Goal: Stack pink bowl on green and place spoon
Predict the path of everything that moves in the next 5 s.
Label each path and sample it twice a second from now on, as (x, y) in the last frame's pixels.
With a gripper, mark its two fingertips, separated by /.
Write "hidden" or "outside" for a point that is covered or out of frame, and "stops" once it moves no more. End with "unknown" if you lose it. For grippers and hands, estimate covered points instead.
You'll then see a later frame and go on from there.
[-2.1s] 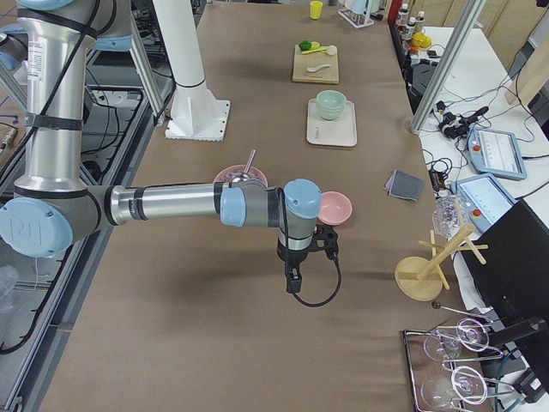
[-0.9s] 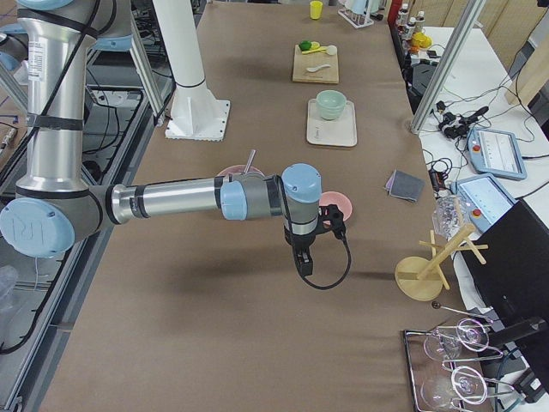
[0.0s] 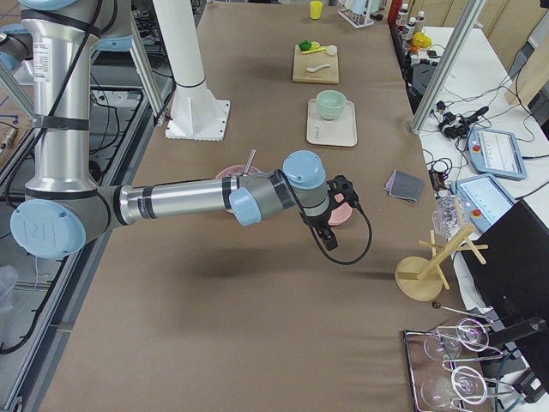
small pink bowl: (334, 209) (334, 209) (334, 210) (334, 208) (338, 189) (343, 170) (341, 139) (338, 107) (335, 94) stops
robot's left gripper: outside outside outside/(321, 1) outside/(321, 1) stops
robot's right gripper: (315, 220)/(330, 245) (329, 210)/(342, 232) (331, 208)/(337, 227) (332, 217)/(334, 225) (335, 217)/(335, 218) (342, 188)/(342, 189) (343, 133)/(343, 134) (337, 106)/(337, 106) (331, 98)/(331, 99) (330, 101)/(330, 101) (328, 103)/(328, 103)

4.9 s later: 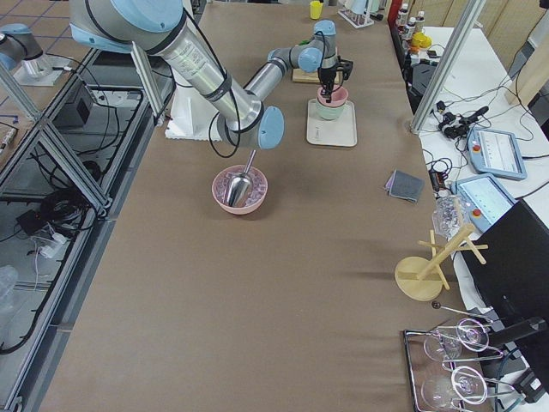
robot's left gripper: outside/(319, 5) outside/(319, 5) outside/(319, 5) outside/(319, 5) outside/(319, 5) outside/(319, 5) outside/(319, 5) (324, 5)/(320, 12) (325, 22)/(325, 28) (327, 43)/(330, 51) (324, 52)/(329, 60)
robot's right gripper: (329, 103)/(328, 103) (328, 103)/(328, 104) (328, 104)/(328, 105) (326, 104)/(326, 105) (327, 105)/(327, 105) (327, 105)/(327, 106) (330, 101)/(328, 108) (337, 104)/(334, 118) (343, 129)/(343, 144) (350, 155)/(355, 173) (342, 183)/(347, 204)

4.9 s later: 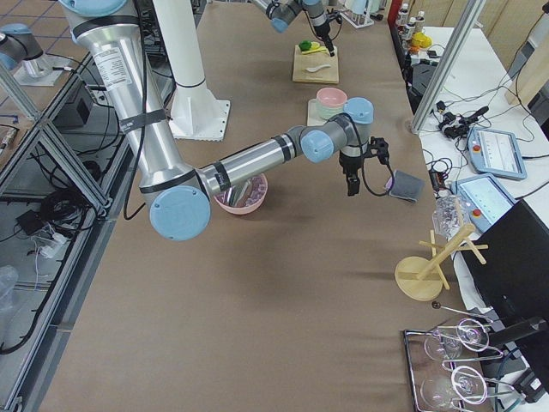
white spoon: (317, 68) (317, 68) (317, 68) (318, 68) (322, 69) (327, 72) (337, 83) (335, 91) (335, 97) (338, 98) (340, 97)
robot's left gripper: (325, 50)/(330, 58) (320, 58)/(325, 66) (318, 65)/(321, 70) (320, 68)/(320, 69) (321, 67)/(322, 69) (330, 71)/(331, 73) (340, 82)/(342, 83) (341, 92)/(342, 94) (337, 95)/(339, 97) (336, 94)/(340, 97) (331, 83)/(338, 93)
robot's right gripper: (346, 175)/(351, 195) (337, 205)/(343, 227) (335, 214)/(340, 237) (335, 214)/(340, 237) (332, 217)/(337, 241) (323, 232)/(327, 257) (323, 233)/(327, 259) (323, 236)/(326, 262) stops

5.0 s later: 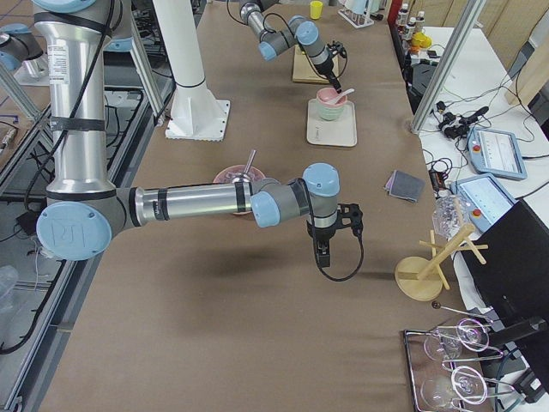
robot's left gripper: (331, 83)/(338, 93) (329, 53)/(329, 66) (333, 18)/(327, 30) outside/(322, 2) outside outside outside outside stops
robot's right gripper: (321, 239)/(324, 265) (314, 245)/(316, 272) (310, 250)/(312, 277) (307, 255)/(308, 283) (296, 266)/(299, 296) (284, 277)/(288, 308) stops

